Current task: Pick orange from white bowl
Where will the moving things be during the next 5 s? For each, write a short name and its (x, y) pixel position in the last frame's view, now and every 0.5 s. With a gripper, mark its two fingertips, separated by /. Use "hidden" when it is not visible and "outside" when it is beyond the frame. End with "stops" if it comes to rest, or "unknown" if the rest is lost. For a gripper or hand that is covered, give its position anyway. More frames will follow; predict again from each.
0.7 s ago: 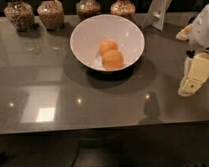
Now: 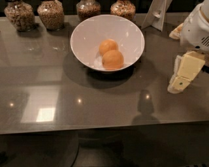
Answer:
robot gripper with cream fingers: (173, 90)/(171, 35) (152, 81)/(161, 31) (131, 72)/(151, 27) (128, 72)/(151, 29) (119, 67)/(149, 33) (108, 56)/(143, 32) (103, 42)/(139, 26) (99, 44)/(136, 32) (97, 47)/(134, 38) (95, 51)/(132, 42) (93, 53)/(130, 42)

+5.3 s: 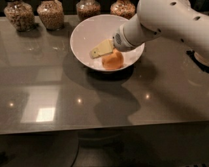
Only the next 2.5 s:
robot gripper with cream fingers: (91, 56)/(129, 44) (92, 60)/(128, 47) (94, 65)/(129, 52) (98, 65)/(127, 53) (102, 65)/(126, 54) (105, 65)/(125, 55)

